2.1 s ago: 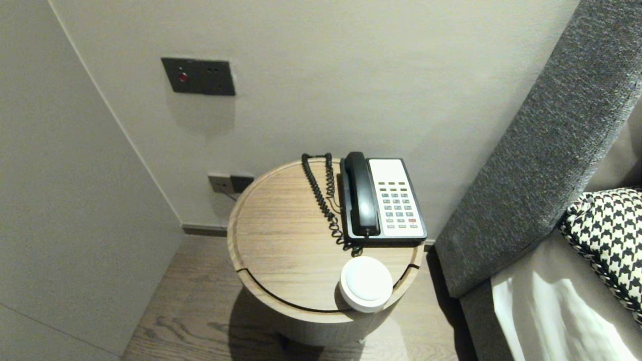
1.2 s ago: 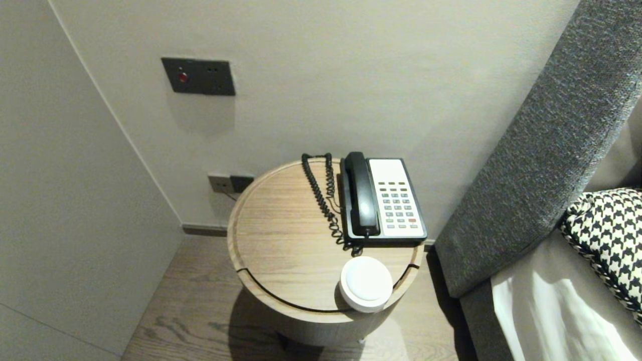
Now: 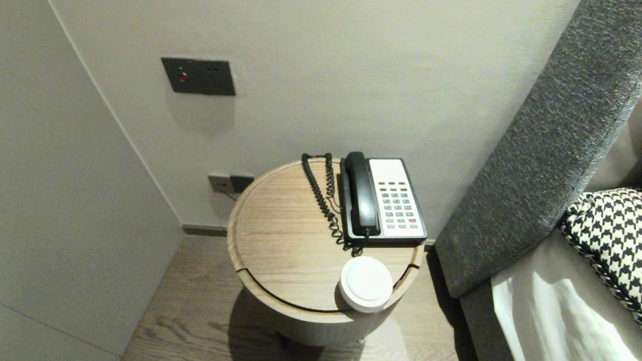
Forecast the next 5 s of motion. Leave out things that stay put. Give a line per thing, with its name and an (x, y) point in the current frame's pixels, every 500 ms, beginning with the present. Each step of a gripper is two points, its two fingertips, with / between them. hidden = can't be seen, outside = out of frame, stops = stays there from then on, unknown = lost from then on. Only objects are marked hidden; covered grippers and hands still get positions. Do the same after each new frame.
wooden drawer with curved front: (326, 271) (326, 271) (326, 271) (326, 271) (326, 271) (326, 271) (326, 271) (327, 280) (328, 290) (329, 307) (331, 325)
robot's right gripper: outside (620, 270)/(622, 270) (548, 279)/(551, 280) (510, 284)/(512, 284) (461, 280)/(463, 280) (418, 258)/(420, 258) (405, 265)/(407, 265) (405, 278)/(407, 278) (410, 290)/(411, 290) (417, 311)/(419, 311) (427, 342)/(429, 341)

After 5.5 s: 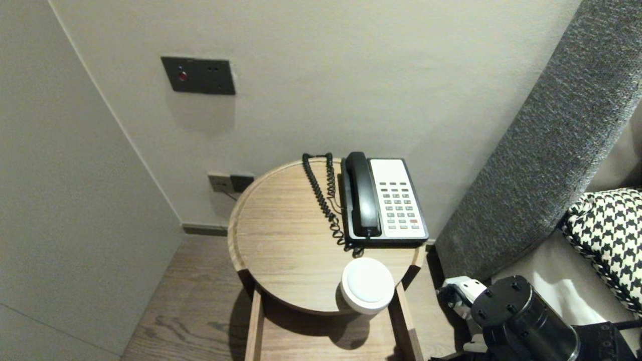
robot's right gripper: (433, 360)/(435, 360) outside outside (454, 287)/(456, 287) (442, 242)/(444, 243) (427, 241)/(430, 241) (398, 261)/(402, 261) (370, 275)/(413, 270) (364, 286)/(422, 274) (351, 294)/(413, 279) (344, 297)/(409, 280)

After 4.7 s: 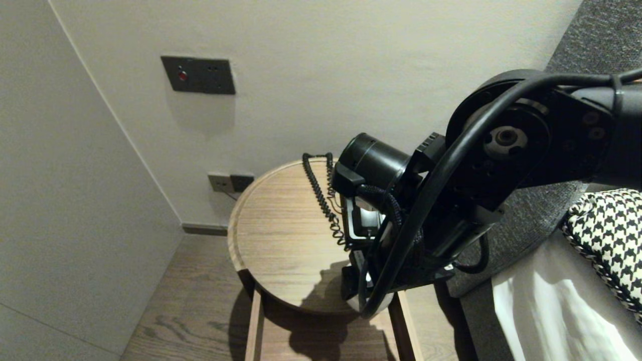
white lidded cup: (367, 286) (367, 286) (367, 286) (367, 286) (367, 286) (365, 286) (357, 279) (352, 272) stops
robot's right gripper: (346, 295)/(410, 279) (344, 298)/(408, 281) (339, 298)/(403, 281) (338, 302)/(401, 284) (335, 305)/(397, 286) (334, 308)/(396, 289) (350, 304)/(381, 294) (366, 298)/(368, 297) (356, 299)/(382, 292) (343, 299)/(392, 284) (331, 299)/(387, 279)

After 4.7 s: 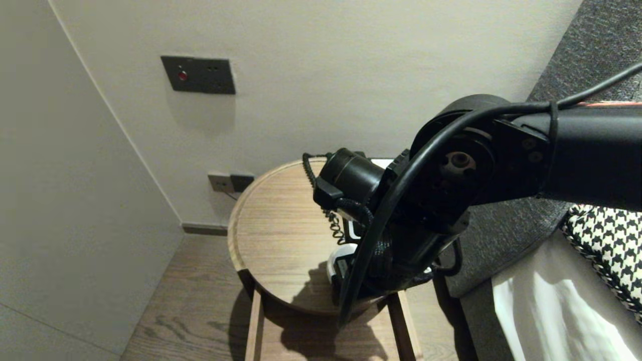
white lidded cup: (352, 270) (352, 270) (351, 269) (351, 269) (351, 269) (351, 269) (351, 269) (350, 269) (351, 260) (361, 316) hidden
robot's right gripper: (337, 301)/(390, 283) (331, 298)/(388, 277) (320, 289)/(378, 269) (320, 287)/(379, 267) (322, 283)/(380, 262) (317, 282)/(375, 261) (324, 280)/(368, 264) (327, 279)/(369, 264) (331, 272)/(375, 258) (340, 325)/(391, 305) outside/(394, 354)

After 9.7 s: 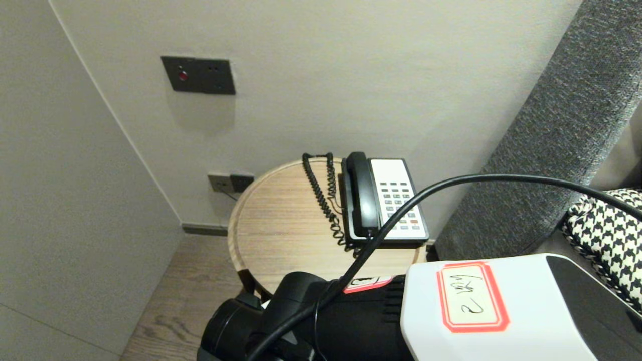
robot's right gripper: outside outside outside outside/(329, 359) outside/(337, 351) outside/(357, 335) (348, 335)/(414, 308) (437, 335)/(486, 323) outside outside outside

